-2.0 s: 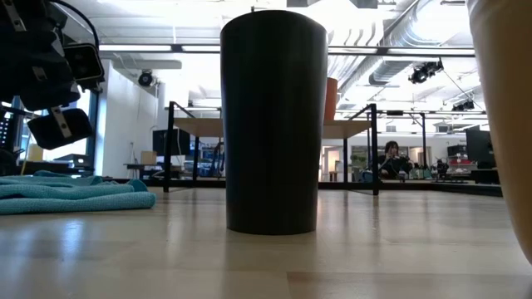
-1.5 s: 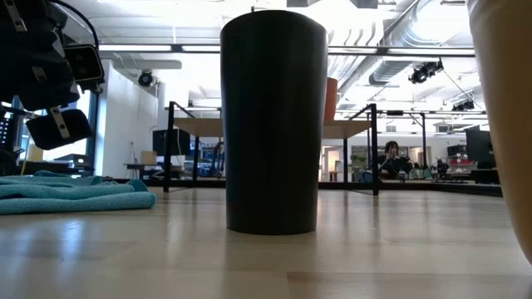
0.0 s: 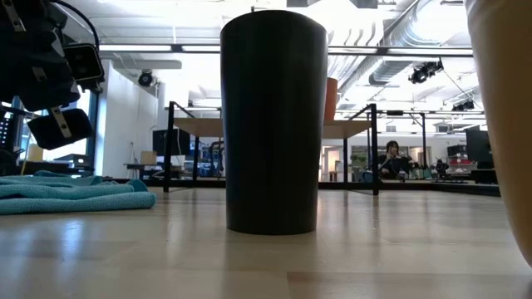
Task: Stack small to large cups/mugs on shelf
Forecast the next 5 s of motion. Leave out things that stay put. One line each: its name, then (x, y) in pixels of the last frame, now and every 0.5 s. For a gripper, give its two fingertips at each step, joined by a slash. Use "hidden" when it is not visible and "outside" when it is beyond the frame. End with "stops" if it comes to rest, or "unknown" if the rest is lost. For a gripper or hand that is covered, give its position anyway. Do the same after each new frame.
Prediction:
beige cup: (510, 116) (510, 116) (508, 116) (508, 115) (515, 101) (524, 62) stops
robot's left gripper: (68, 86)/(63, 76) (69, 84)/(64, 73) (82, 34)/(77, 23) (37, 6)/outside (42, 9)/outside (39, 11)/outside (39, 27)/(33, 13) (54, 8)/outside (72, 24)/(67, 11) (122, 9)/outside (59, 49)/(51, 33)
robot's right gripper: outside outside outside outside/(506, 26) outside/(529, 13) outside outside outside outside outside/(421, 0) (305, 11)/(335, 33)

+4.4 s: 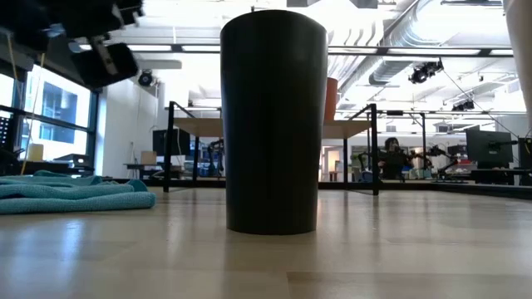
tall black cup: (273, 122) (273, 122) (273, 122) (273, 122) (273, 122) (266, 115) (259, 108) (257, 99) (262, 87) (268, 75) (270, 75)
robot's left gripper: (118, 1)/outside (72, 43)/(64, 26) (38, 49)/(28, 34) (20, 56)/(10, 42) (31, 47)/(22, 35) (38, 35)/(31, 23) (37, 39)/(30, 27) (39, 54)/(32, 44) (51, 63)/(46, 53) (78, 75)/(75, 67) (94, 86)/(91, 79)
robot's right gripper: outside (313, 9)/(343, 31) (296, 35)/(325, 54) (298, 53)/(325, 72) (286, 72)/(313, 89) (287, 86)/(295, 90) (294, 87)/(294, 87) (290, 63)/(290, 63) (295, 45)/(295, 45) (293, 65)/(293, 65) (284, 67)/(284, 67)

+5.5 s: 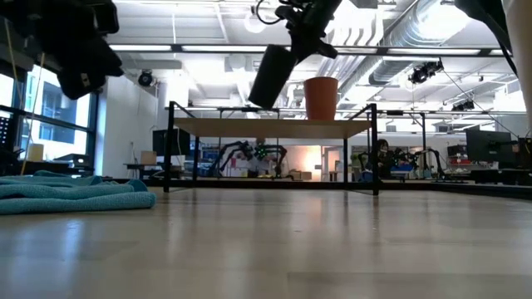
tall black cup: (272, 76) (282, 83) (278, 82) (273, 81) (276, 76) (280, 65) (283, 72) (286, 103) (285, 112) (283, 121) (276, 103)
robot's left gripper: (124, 78)/(123, 72) (130, 95)/(130, 89) (136, 93)/(137, 87) (138, 94)/(139, 87) (138, 94)/(139, 88) (141, 95)/(142, 89) (142, 95)/(143, 89) (137, 101)/(139, 95) stops
robot's right gripper: (288, 67)/(288, 67) (295, 71)/(295, 71) (292, 69)/(292, 69) (288, 69)/(288, 69) (285, 64)/(285, 64) (292, 56)/(292, 56) (291, 56)/(291, 56) (287, 99)/(287, 99) (283, 104)/(283, 104) (290, 105)/(290, 105) (289, 103)/(289, 103)

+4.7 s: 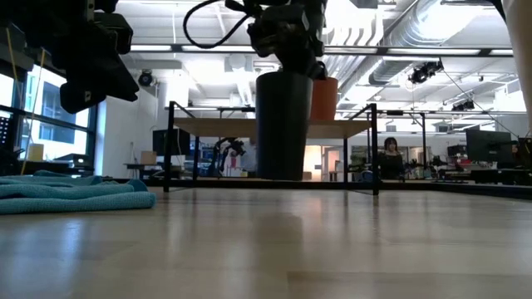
tall black cup: (283, 125) (272, 89) (266, 77) (261, 71) (269, 79) (278, 87) (274, 91) (274, 91) (279, 90) (275, 88) (275, 88)
robot's left gripper: (135, 104)/(136, 98) (137, 104)/(138, 99) (138, 103)/(140, 98) (139, 103)/(141, 97) (142, 103)/(144, 98) stops
robot's right gripper: (289, 106)/(289, 106) (285, 83)/(285, 83) (279, 55)/(279, 55) (276, 60)/(276, 60) (288, 70)/(288, 70) (290, 76)/(290, 76) (287, 81)/(287, 81) (287, 81)/(287, 81) (291, 79)/(291, 79) (287, 77)/(287, 77) (287, 77)/(287, 77)

